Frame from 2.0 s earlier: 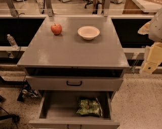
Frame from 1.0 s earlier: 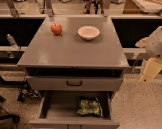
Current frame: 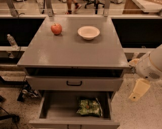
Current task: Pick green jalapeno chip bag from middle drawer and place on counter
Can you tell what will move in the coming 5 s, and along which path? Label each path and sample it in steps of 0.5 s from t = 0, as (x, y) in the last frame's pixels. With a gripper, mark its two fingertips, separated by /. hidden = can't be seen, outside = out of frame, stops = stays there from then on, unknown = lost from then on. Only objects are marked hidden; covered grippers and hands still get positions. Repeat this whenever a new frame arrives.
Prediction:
robot gripper: (128, 64)/(130, 101) (122, 72)/(120, 108) (117, 77)/(114, 113) (112, 82)/(108, 115) (108, 86)/(103, 118) (106, 91)/(100, 120) (103, 96)/(96, 123) (100, 97)/(94, 123) (100, 97)/(93, 122) (100, 96)/(93, 120) (98, 94)/(92, 118)

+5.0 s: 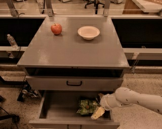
robot gripper: (98, 94)/(92, 118) (98, 94)/(91, 117) (98, 94)/(91, 117) (98, 95)/(90, 117) (99, 95)/(91, 116) (99, 95)/(91, 117) (98, 95)/(91, 117) (98, 97)/(91, 117) (96, 98)/(90, 116) (94, 103)/(91, 113) (92, 103)/(91, 110)

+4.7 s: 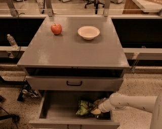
green jalapeno chip bag: (88, 108) (86, 107) (84, 107) (83, 106) (83, 106) (84, 106) (87, 105) (88, 104) (90, 101) (93, 96) (96, 90)
robot gripper: (93, 104)/(91, 112) (92, 103)/(90, 110) (91, 101)/(89, 107) (90, 100)/(89, 106) (90, 100)/(89, 105) (91, 100)/(91, 105) (94, 98)/(94, 104) (96, 97)/(96, 103) (99, 94)/(99, 100) (103, 88)/(103, 95) (107, 81)/(107, 89)

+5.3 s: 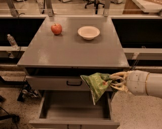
green jalapeno chip bag: (98, 85) (98, 79) (98, 67) (98, 52) (94, 44) (89, 38) (86, 35) (86, 37) (86, 39) (86, 42) (85, 43)
robot gripper: (110, 77)/(110, 85) (109, 70)/(110, 78) (109, 58)/(110, 66) (109, 43)/(109, 51) (104, 35)/(105, 42) (98, 29)/(98, 36) (94, 26)/(94, 33) (94, 28)/(94, 35) (94, 31)/(93, 37) (94, 34)/(93, 40) (93, 35)/(93, 42)

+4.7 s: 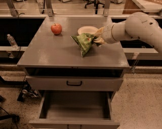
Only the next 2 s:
robot gripper: (94, 35)/(93, 41) (93, 36)/(93, 42) (94, 28)/(93, 48) (100, 19)/(96, 52) (111, 12)/(102, 47)

